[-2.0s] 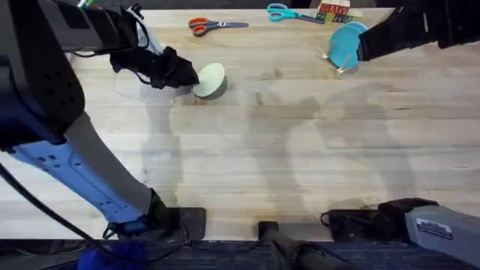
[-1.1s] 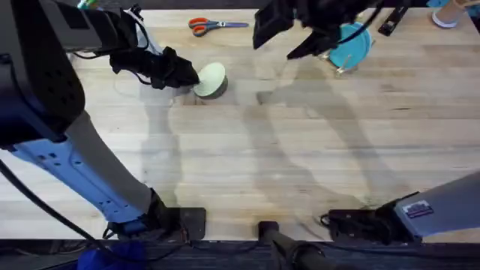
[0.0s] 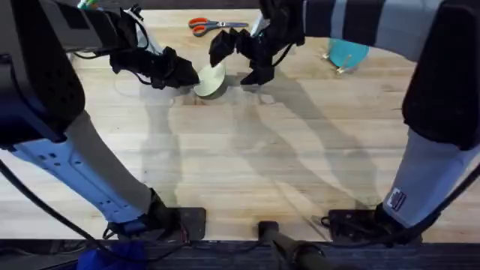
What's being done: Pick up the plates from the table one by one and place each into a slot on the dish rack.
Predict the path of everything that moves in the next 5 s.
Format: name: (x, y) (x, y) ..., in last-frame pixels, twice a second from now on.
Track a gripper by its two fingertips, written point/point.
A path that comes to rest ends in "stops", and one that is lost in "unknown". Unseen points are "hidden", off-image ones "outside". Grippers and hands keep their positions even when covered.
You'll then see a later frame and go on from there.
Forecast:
pale green plate: (209, 79) (209, 79) (209, 79) (209, 78) (211, 78) (222, 77) (235, 57) (290, 15) (377, 0) (403, 0) (411, 0)
robot's left gripper: (196, 80)/(196, 80) (196, 80)/(196, 80) (196, 80)/(196, 80) (196, 80)/(196, 80) (197, 80)/(197, 80) (195, 76)/(195, 76) (169, 66)/(169, 66) (150, 77)/(153, 77) (132, 79)/(172, 76) stops
robot's right gripper: (216, 65)/(242, 81) (202, 67)/(227, 85) (205, 69)/(224, 83) (214, 76)/(219, 79) (216, 77)/(216, 77) (220, 80)/(220, 81) (241, 53)/(241, 53) (302, 5)/(302, 5) outside outside outside

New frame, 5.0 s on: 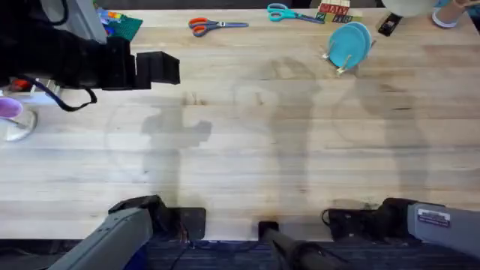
pale green plate: (411, 0) (413, 0) (403, 1) (393, 6) (388, 9) (384, 14) (381, 16) (377, 19) (372, 21) (370, 21) (367, 24)
robot's right gripper: outside outside outside outside (400, 2)/(400, 2) (392, 9)/(392, 9) (392, 9)/(392, 9) (384, 17)/(384, 17) (381, 17)/(381, 17) (377, 17)/(377, 17) (373, 25)/(373, 25)

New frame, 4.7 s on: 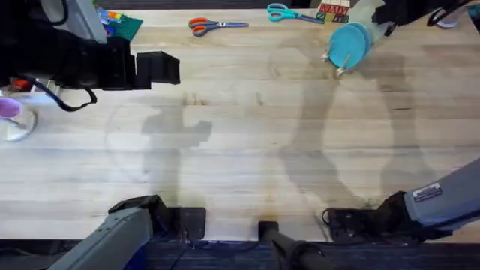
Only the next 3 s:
pale green plate: (369, 21) (366, 26) (365, 29) (360, 34) (358, 37) stops
robot's right gripper: (377, 18)/(377, 18) (372, 27)/(372, 27) (372, 27)/(372, 27) (371, 27)/(372, 27) (370, 28)/(374, 26) (383, 9)/(390, 6) outside

